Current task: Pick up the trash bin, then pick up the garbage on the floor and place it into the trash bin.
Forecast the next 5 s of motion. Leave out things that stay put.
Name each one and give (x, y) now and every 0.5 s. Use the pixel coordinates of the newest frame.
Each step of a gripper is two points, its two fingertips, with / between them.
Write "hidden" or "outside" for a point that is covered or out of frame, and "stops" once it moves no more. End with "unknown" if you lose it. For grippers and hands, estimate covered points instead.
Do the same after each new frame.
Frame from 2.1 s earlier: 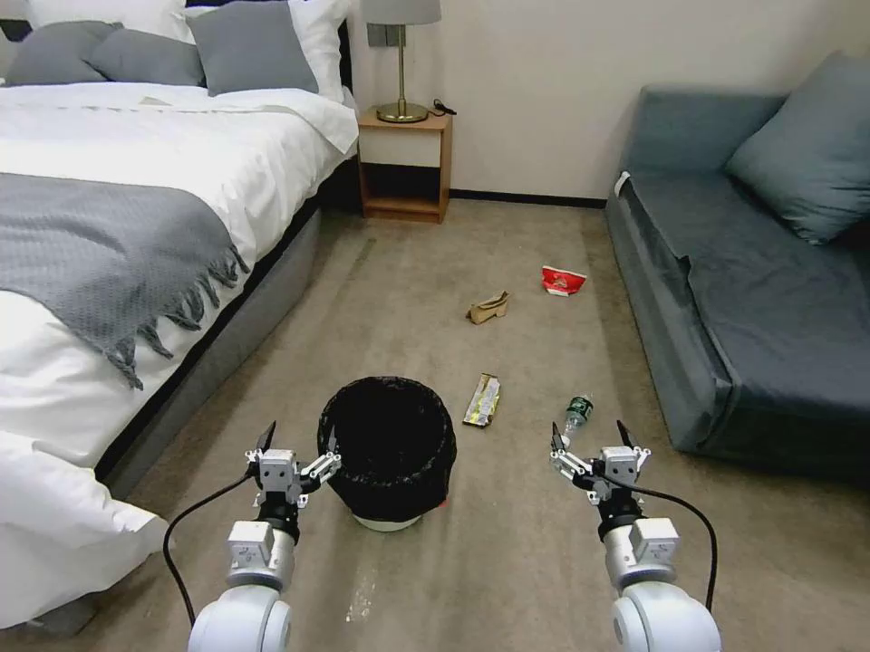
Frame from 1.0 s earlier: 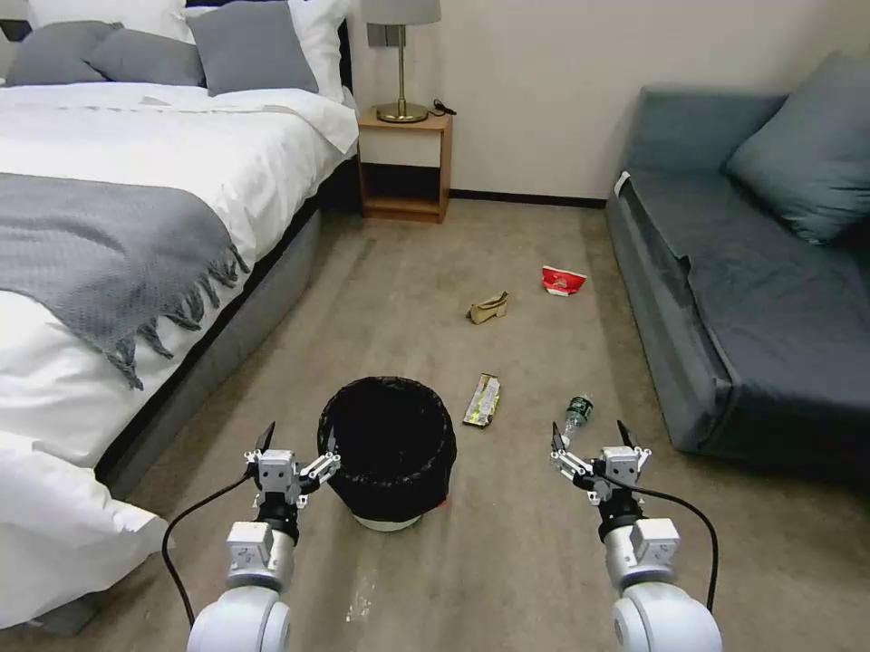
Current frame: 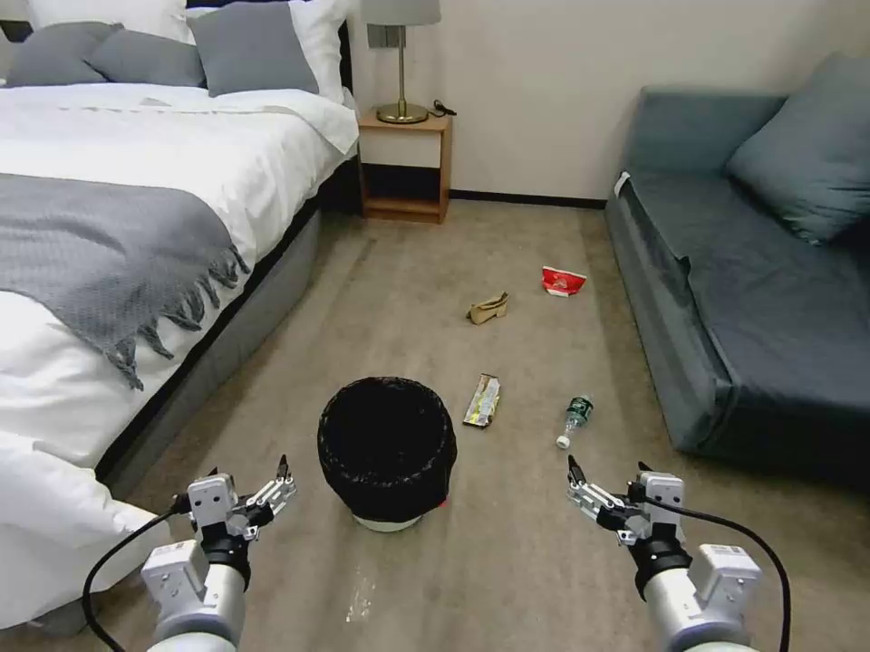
trash bin with black liner: (387, 452) (387, 452) (387, 452) (387, 452) (387, 452) (387, 452) (387, 452) (383, 453) (372, 453) (346, 453) (319, 454)
robot's left gripper: (215, 479)/(286, 463) (223, 465)/(291, 451) (236, 454)/(297, 441) (262, 436)/(315, 424) (271, 430)/(319, 414) (286, 428)/(331, 413) (302, 433)/(340, 420) (319, 434)/(327, 431) (310, 432)/(314, 431) (291, 426)/(295, 426) (262, 428)/(266, 427)
robot's right gripper: (643, 470)/(573, 462) (635, 466)/(567, 462) (633, 466)/(565, 463) (633, 465)/(566, 461) (630, 463)/(563, 459) (633, 458)/(566, 455) (635, 452)/(566, 448) (628, 452)/(561, 448) (625, 454)/(558, 451) (618, 454)/(552, 452) (615, 459)/(549, 453)

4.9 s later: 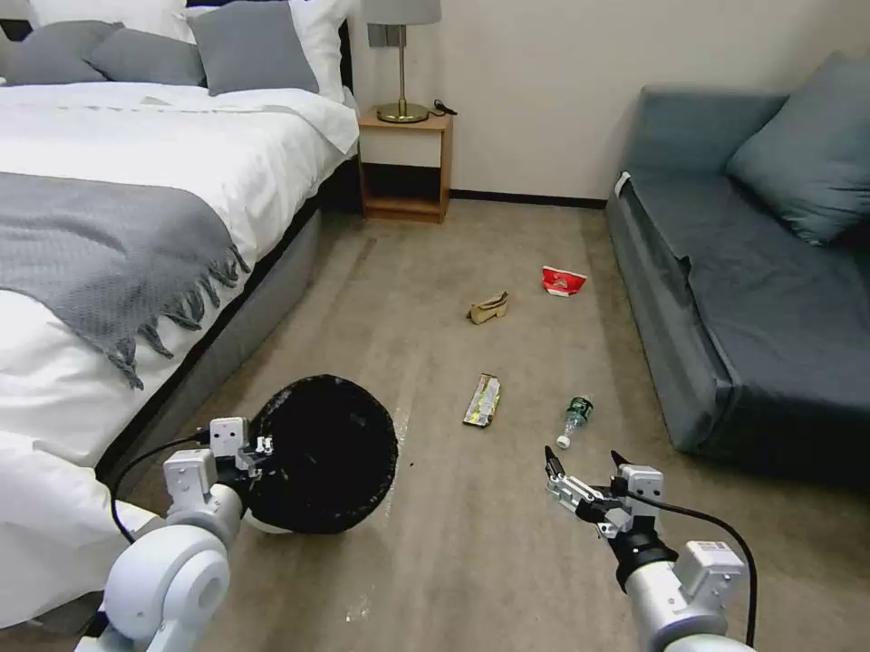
yellow and silver wrapper: (483, 401) (483, 401) (483, 401) (483, 404) (485, 413) (487, 423) (487, 440) (489, 463) (493, 490) (496, 515) (499, 550)
plastic bottle with green label: (576, 420) (576, 420) (576, 420) (578, 424) (581, 434) (584, 445) (588, 464) (595, 490) (607, 523) (617, 553) (629, 592)
robot's right gripper: (615, 459)/(549, 453) (611, 458)/(547, 452) (610, 459)/(546, 453) (609, 460)/(546, 454) (609, 460)/(546, 454) (610, 461)/(547, 455) (608, 462)/(545, 457) (606, 462)/(544, 457) stops

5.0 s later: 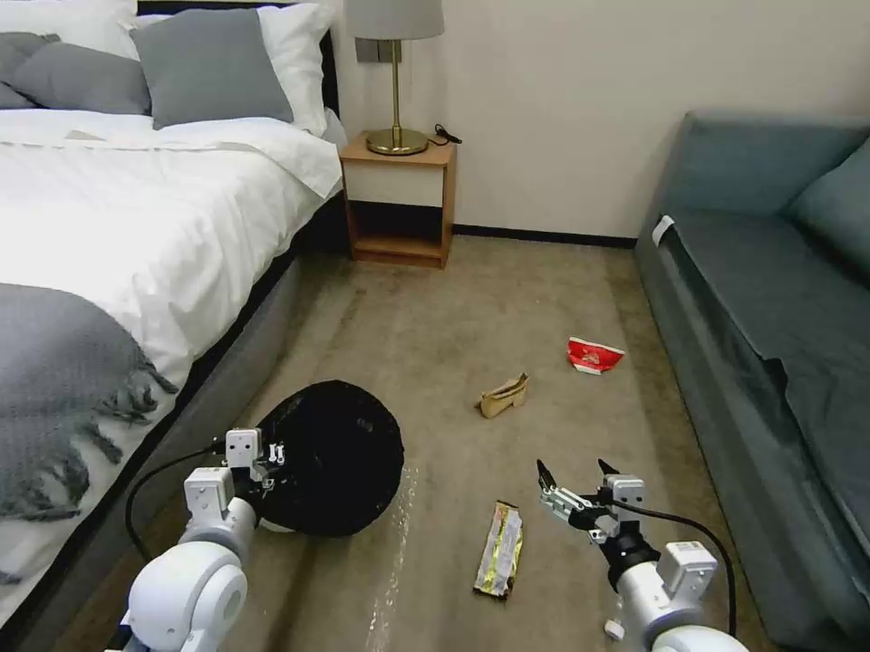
trash bin with black liner: (328, 459) (326, 454) (319, 446) (310, 441) (307, 439) (308, 439) (309, 437) (313, 435) (319, 434) (326, 432) (342, 434)
yellow and silver wrapper: (499, 550) (500, 554) (500, 554) (500, 554) (500, 554) (500, 554) (496, 549) (495, 528) (497, 498) (499, 469) (433, 423)
robot's left gripper: (275, 433)/(279, 433) (274, 427)/(278, 427) (267, 415)/(272, 415) (254, 410)/(258, 410) (252, 410)/(256, 411) (255, 410)/(259, 410) (254, 409)/(258, 409) (254, 408)/(258, 408) (258, 407)/(262, 407) (272, 402)/(277, 403) (288, 401)/(292, 402)
robot's right gripper: (602, 467)/(541, 467) (578, 468)/(523, 483) (540, 495)/(495, 516) (526, 503)/(486, 523) (530, 509)/(491, 529) (530, 525)/(492, 546) (516, 533)/(496, 544) (510, 536)/(510, 536) (515, 518)/(515, 518) (517, 455)/(516, 455) (448, 400)/(448, 400)

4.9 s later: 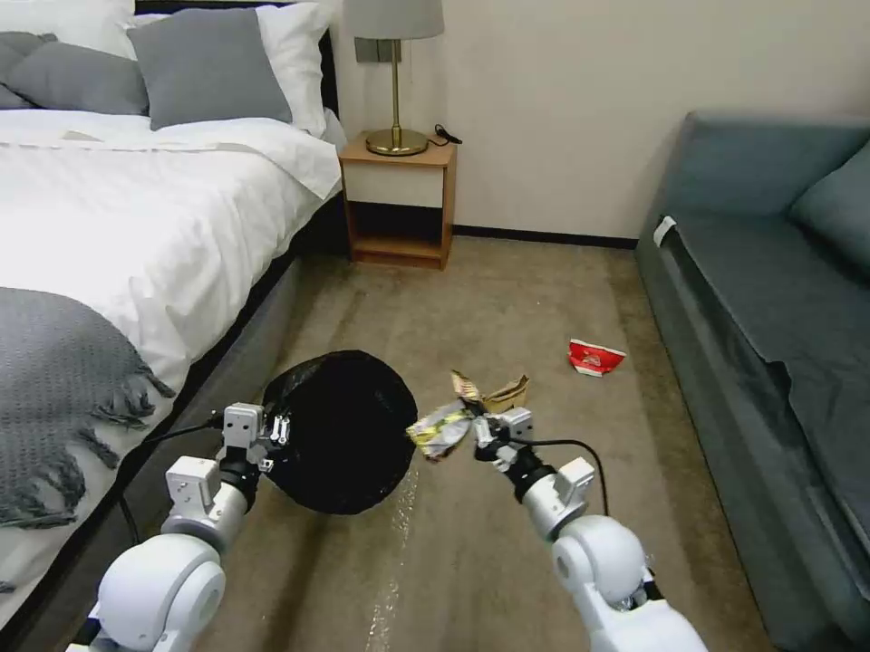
trash bin with black liner: (339, 432) (355, 441) (368, 444) (368, 448) (362, 448) (355, 449) stops
yellow and silver wrapper: (447, 420) (377, 435) (367, 458) (372, 459) (370, 460) (363, 460) stops
robot's left gripper: (283, 400)/(287, 401) (300, 408)/(304, 409) (309, 410)/(313, 411) (312, 414)/(316, 415) (305, 414)/(310, 414) stops
robot's right gripper: (473, 402)/(472, 402) (399, 410)/(398, 410) (391, 433)/(385, 436) (414, 426)/(383, 443) (442, 421)/(395, 448) (545, 438)/(496, 457) (624, 514)/(571, 519) (658, 549)/(600, 543) (672, 575)/(613, 564) (666, 590)/(610, 578) (654, 587)/(620, 580)

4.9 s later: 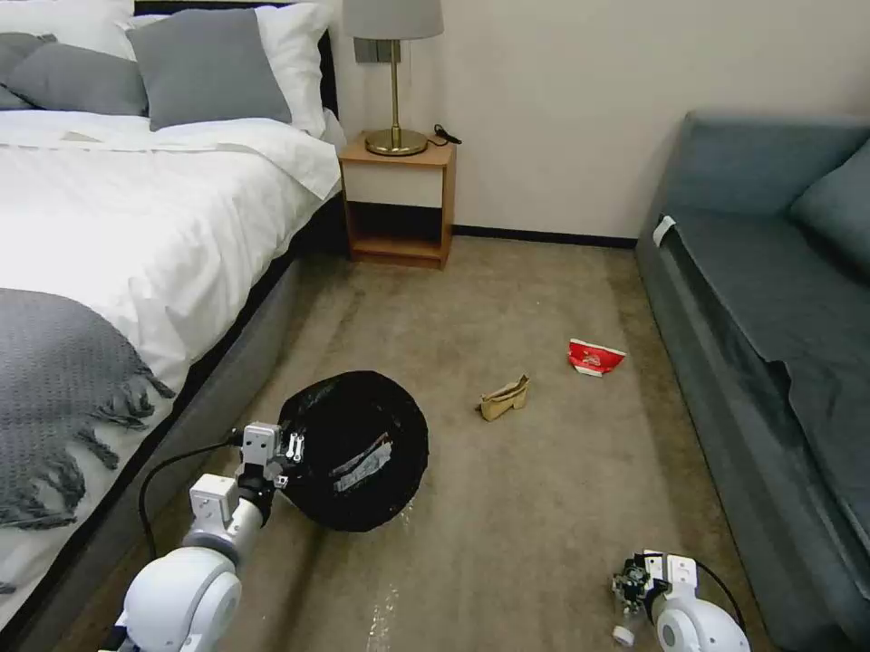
trash bin with black liner: (352, 451) (351, 451) (351, 450) (351, 449) (354, 448) (361, 446) (368, 445) (366, 444) (359, 444) (352, 443) (350, 444)
plastic bottle with green label: (632, 598) (630, 588) (608, 552) (554, 478) (501, 432) (448, 430) (395, 428) (361, 441) (340, 450) stops
robot's right gripper: (657, 589)/(617, 580) (640, 580)/(628, 577) (620, 544)/(611, 542) (574, 466)/(565, 466) (490, 404)/(481, 406) (397, 396)/(389, 399) (387, 421)/(371, 429) (409, 416)/(367, 435) (477, 406)/(428, 415) (559, 426)/(513, 418) (575, 434)/(529, 425)

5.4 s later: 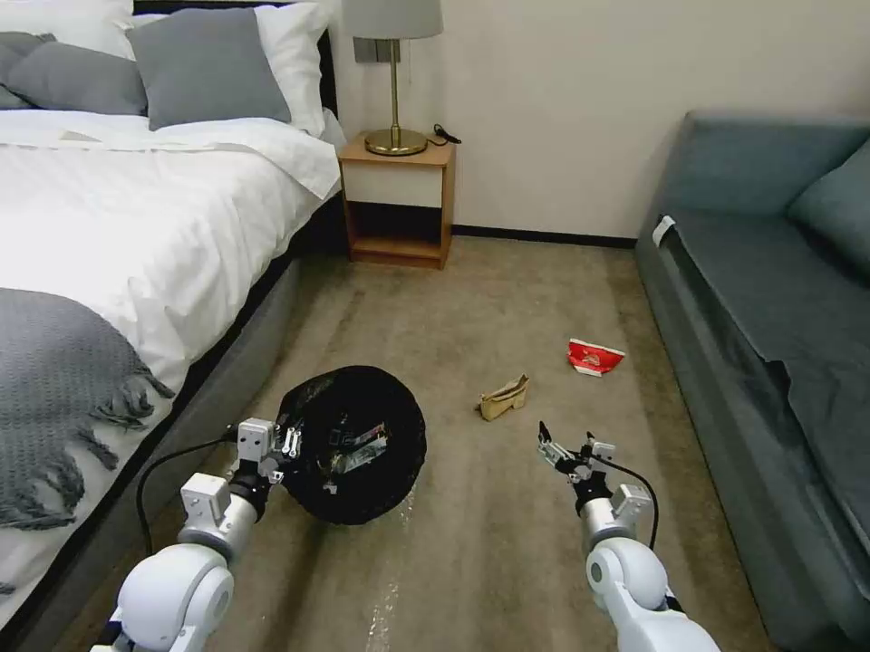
trash bin with black liner: (351, 444) (352, 448) (352, 450) (351, 453) (348, 456) (348, 459) (348, 462) (349, 465) (351, 466) (354, 461) (356, 456)
yellow and silver wrapper: (357, 450) (357, 452) (359, 454) (358, 457) (355, 460) (355, 462) (355, 464) (356, 467) (359, 469) (362, 464) (364, 458)
plastic bottle with green label: (336, 452) (336, 455) (337, 458) (336, 461) (333, 462) (333, 465) (333, 467) (334, 470) (338, 473) (340, 468) (342, 462)
robot's left gripper: (299, 411)/(303, 412) (299, 414)/(304, 415) (301, 417)/(305, 418) (300, 419)/(304, 419) (297, 423)/(301, 424) (294, 424)/(298, 424) (299, 427)/(303, 428) (298, 430)/(302, 431) (300, 433)/(304, 434) (295, 435)/(299, 436) (296, 426)/(300, 426)
robot's right gripper: (588, 436)/(542, 426) (594, 441)/(549, 431) (607, 441)/(562, 431) (608, 440)/(562, 429) (616, 441)/(570, 430) (614, 444)/(568, 432) (617, 447)/(571, 436) (614, 448)/(568, 437) (615, 450)/(569, 439) (607, 448)/(562, 439) (604, 443)/(557, 438)

